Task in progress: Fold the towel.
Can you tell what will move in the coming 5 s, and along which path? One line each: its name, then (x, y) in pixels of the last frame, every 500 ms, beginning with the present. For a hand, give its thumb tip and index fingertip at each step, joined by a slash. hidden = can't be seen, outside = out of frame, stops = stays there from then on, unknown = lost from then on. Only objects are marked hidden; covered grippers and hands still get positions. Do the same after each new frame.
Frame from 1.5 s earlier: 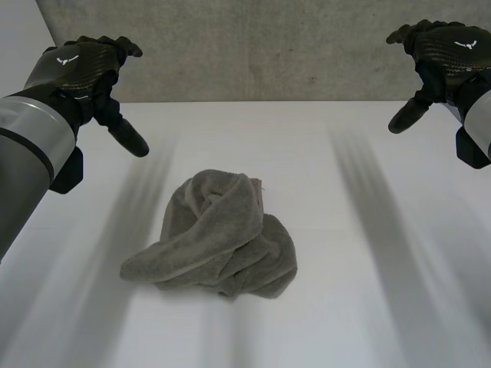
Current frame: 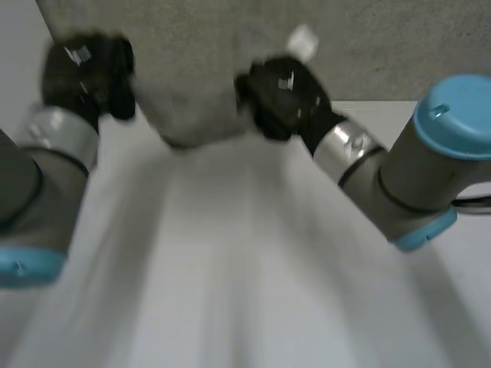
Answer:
gray towel: (206, 103) (217, 168) (229, 232) (229, 232) (226, 230) (199, 176) (226, 204) (222, 197) (221, 195) (221, 201) (222, 206)
left robot hand: (128, 92)/(129, 75) (132, 166)/(134, 149) (136, 239)/(139, 223) (137, 241)/(140, 225) (131, 237)/(134, 221) (103, 136)/(106, 118) (116, 191)/(124, 174) (125, 202)/(132, 188) (131, 213)/(137, 199) (132, 223)/(139, 206) (134, 232)/(141, 214)
right robot hand: (252, 113)/(240, 101) (277, 168)/(260, 147) (302, 222)/(281, 192) (285, 204)/(275, 190) (284, 209)/(274, 196) (325, 102)/(314, 85) (372, 166)/(355, 155) (350, 185)/(336, 173) (342, 210)/(327, 194) (354, 245)/(336, 222) (366, 280)/(344, 250)

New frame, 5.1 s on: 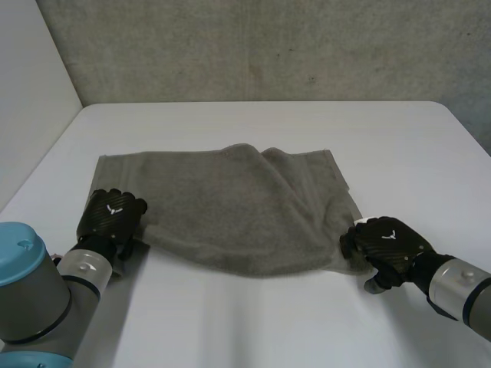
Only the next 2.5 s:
gray towel: (222, 207) (218, 207) (214, 207) (213, 204) (216, 197) (218, 205)
right robot hand: (368, 287)/(346, 255) (343, 271)/(321, 241) (316, 255)/(297, 231) (311, 236)/(299, 219) (345, 212)/(336, 198) (357, 233)/(347, 220)

